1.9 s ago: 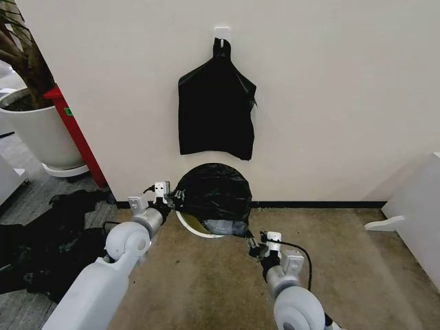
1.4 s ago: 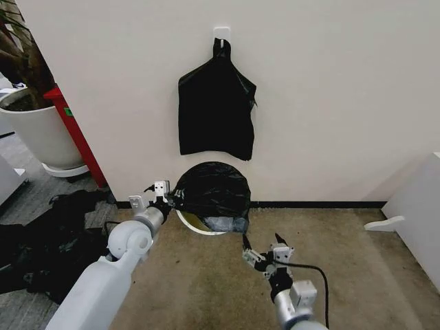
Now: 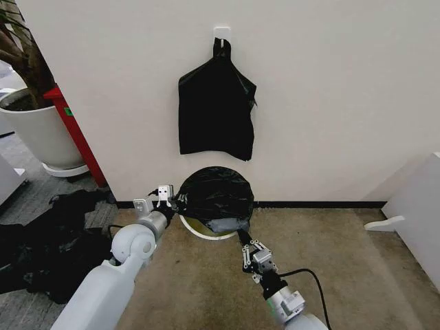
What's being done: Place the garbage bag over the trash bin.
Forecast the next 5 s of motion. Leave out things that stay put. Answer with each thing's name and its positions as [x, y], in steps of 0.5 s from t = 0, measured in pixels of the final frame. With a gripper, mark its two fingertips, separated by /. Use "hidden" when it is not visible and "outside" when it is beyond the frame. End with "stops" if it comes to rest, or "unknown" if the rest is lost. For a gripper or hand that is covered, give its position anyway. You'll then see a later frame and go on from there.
black garbage bag: [217, 199] [221, 200] [222, 203] [226, 198] [228, 201] [230, 205] [232, 210] [236, 212] [242, 217] [246, 219] [248, 218]
white trash bin: [216, 204] [219, 201] [222, 202] [226, 199] [228, 202] [230, 207] [232, 213] [236, 216] [241, 221] [245, 223] [247, 222]
robot's left gripper: [186, 190]/[187, 190] [189, 188]/[189, 188] [190, 188]/[191, 188] [195, 185]/[196, 185] [192, 182]/[193, 182] [199, 192]/[200, 192] [201, 192]/[202, 192] [210, 195]/[211, 196] [215, 201]/[216, 201] [215, 199]/[216, 199] [219, 196]/[220, 197]
robot's right gripper: [237, 230]/[237, 230] [217, 257]/[217, 257] [215, 255]/[215, 255] [239, 242]/[239, 242] [239, 249]/[231, 266] [247, 200]/[241, 201] [234, 208]/[234, 208] [240, 207]/[240, 207] [255, 202]/[255, 202] [238, 218]/[238, 218] [245, 217]/[244, 217]

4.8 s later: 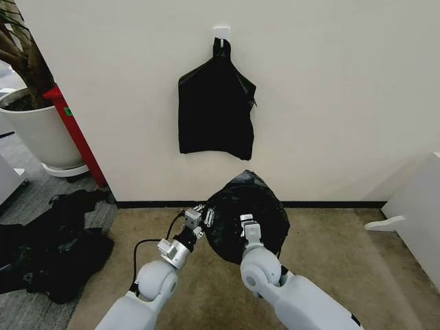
robot's right gripper: [242, 223]/[242, 223] [247, 209]/[247, 209] [228, 214]/[228, 214] [239, 197]/[239, 197] [243, 199]/[243, 199] [245, 211]/[245, 211] [234, 212]/[233, 212] [246, 218]/[246, 218] [229, 201]/[229, 201] [250, 195]/[250, 195] [226, 205]/[224, 206]

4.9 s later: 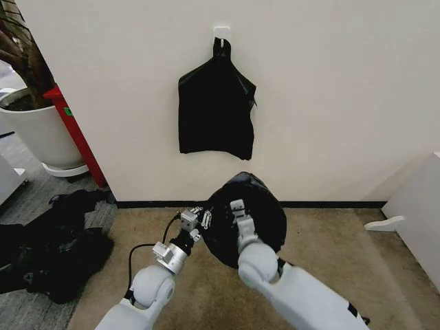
black garbage bag: [243, 221] [230, 212] [215, 206] [199, 193] [201, 195] [203, 203] [204, 215] [206, 227] stops
white trash bin: [243, 224] [230, 214] [217, 211] [206, 199] [207, 200] [207, 208] [206, 222] [206, 235] stops
robot's left gripper: [214, 198]/[214, 198] [196, 196]/[196, 196] [187, 208]/[187, 207] [172, 203]/[173, 202] [174, 201]/[174, 200] [169, 216]/[170, 215] [177, 230]/[179, 228] [161, 225]/[176, 218] [158, 237]/[180, 227] [137, 191]/[166, 190] [126, 172]/[157, 170]
robot's right gripper: [232, 199]/[232, 199] [221, 204]/[207, 210] [246, 195]/[216, 205] [246, 203]/[217, 213] [252, 207]/[225, 216] [245, 196]/[214, 213] [246, 194]/[215, 210] [247, 194]/[217, 208] [242, 203]/[213, 217] [255, 194]/[226, 203] [314, 182]/[280, 184]

